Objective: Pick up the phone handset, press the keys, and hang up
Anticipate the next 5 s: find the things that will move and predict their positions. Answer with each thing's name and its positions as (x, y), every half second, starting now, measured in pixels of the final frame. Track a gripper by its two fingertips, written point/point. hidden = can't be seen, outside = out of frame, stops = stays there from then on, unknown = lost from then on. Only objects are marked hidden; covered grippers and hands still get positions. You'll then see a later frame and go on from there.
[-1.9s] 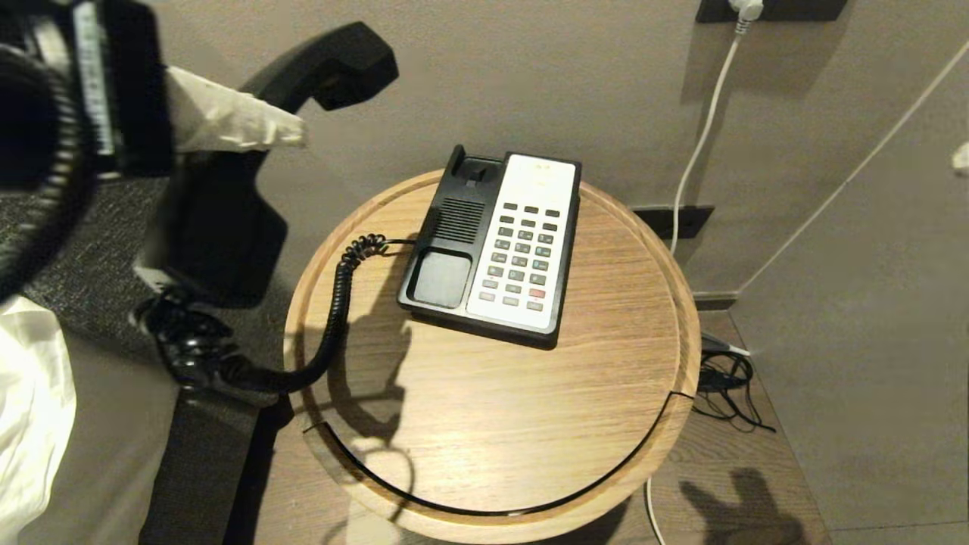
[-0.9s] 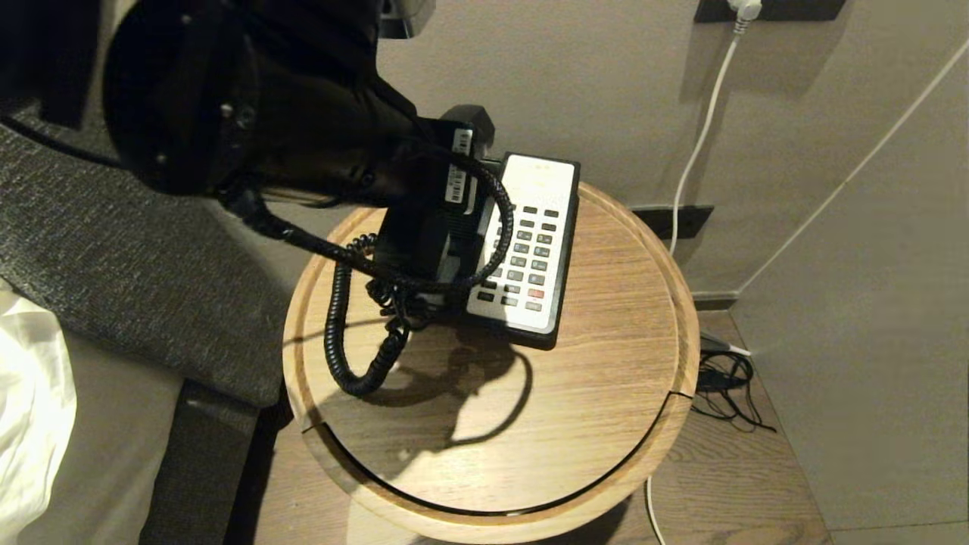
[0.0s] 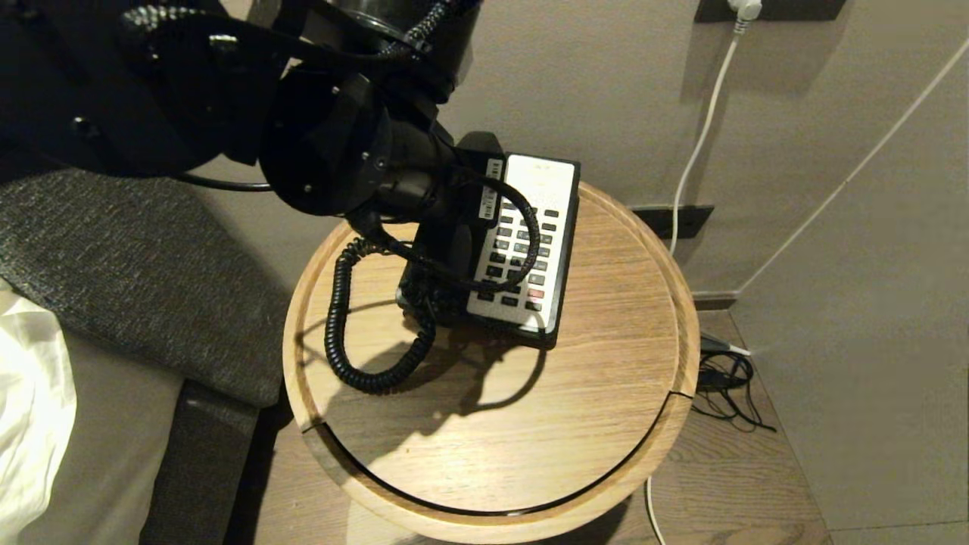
robot's left gripper: (450, 151)/(492, 158) (468, 175)/(509, 184) (467, 182)/(508, 192) (462, 179)/(503, 187) (463, 170)/(505, 179) (468, 171)/(509, 180) (465, 175)/(505, 184) (465, 176)/(505, 184) (466, 177)/(506, 185) (455, 190)/(494, 199) (450, 178)/(488, 187)

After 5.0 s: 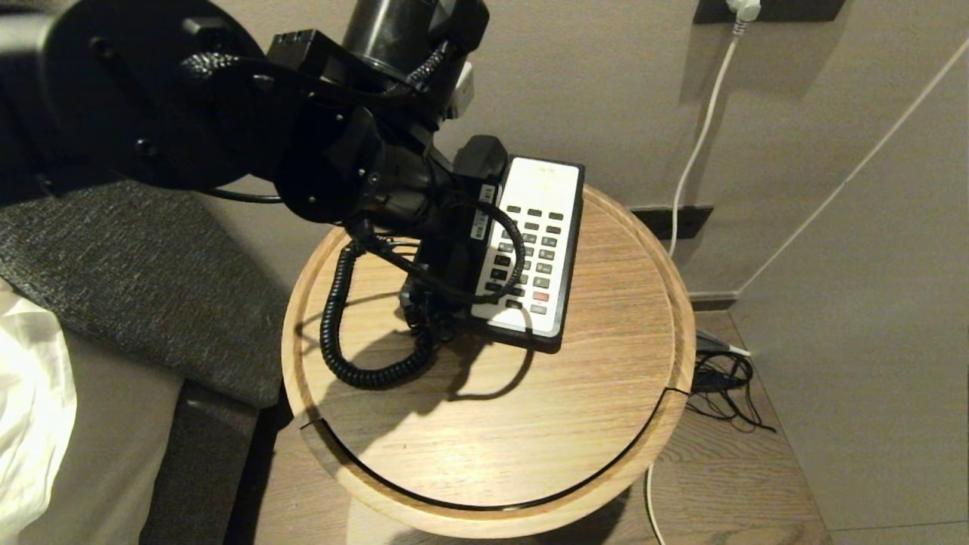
robot's left gripper: (450, 178)/(488, 187) (454, 178)/(492, 187) (448, 172)/(487, 181) (450, 181)/(489, 189) (438, 189)/(502, 205) (421, 166)/(512, 182) (382, 150)/(448, 160) (219, 144)/(224, 145) outside outside outside
robot's right gripper: outside outside outside outside outside outside outside outside (735, 236)/(737, 236) (563, 280)/(565, 280) (536, 291)/(538, 291)

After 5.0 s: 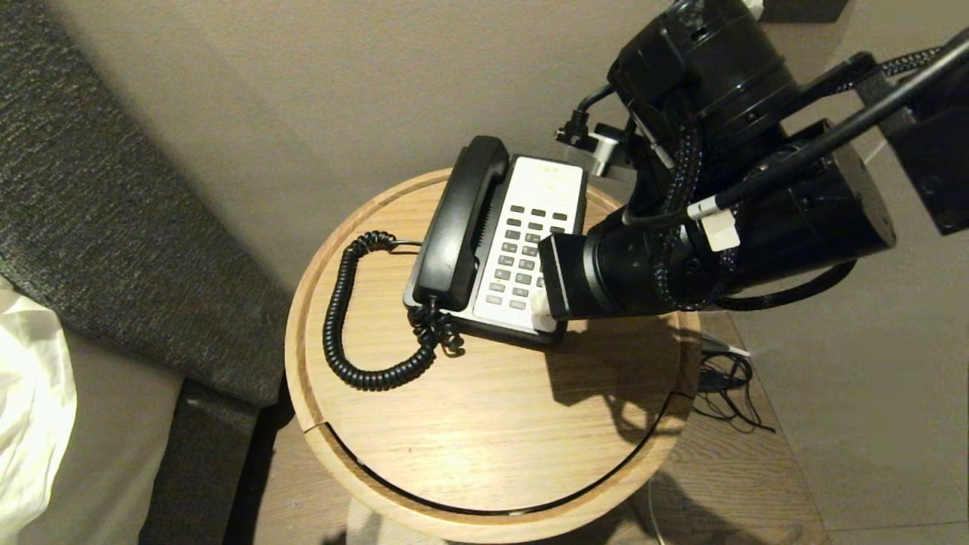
robot's right gripper: (536, 291)/(538, 291) (539, 289)/(541, 289) (541, 289)/(543, 289) (542, 288)/(544, 288) (546, 277)/(548, 277) (547, 284)/(549, 284) (541, 291)/(543, 291) (546, 288)/(548, 288) (623, 270)/(625, 270) (868, 328)/(870, 328) outside

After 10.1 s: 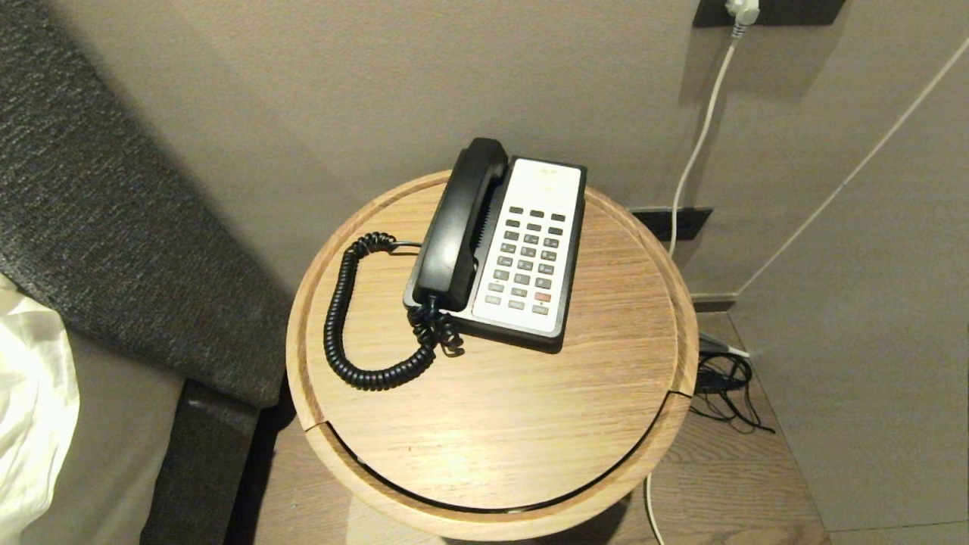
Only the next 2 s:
black phone handset: (460, 223) (460, 225) (464, 241) (468, 258) (469, 274)
telephone base with white keypad: (495, 250) (495, 253) (495, 266) (495, 279) (495, 294)

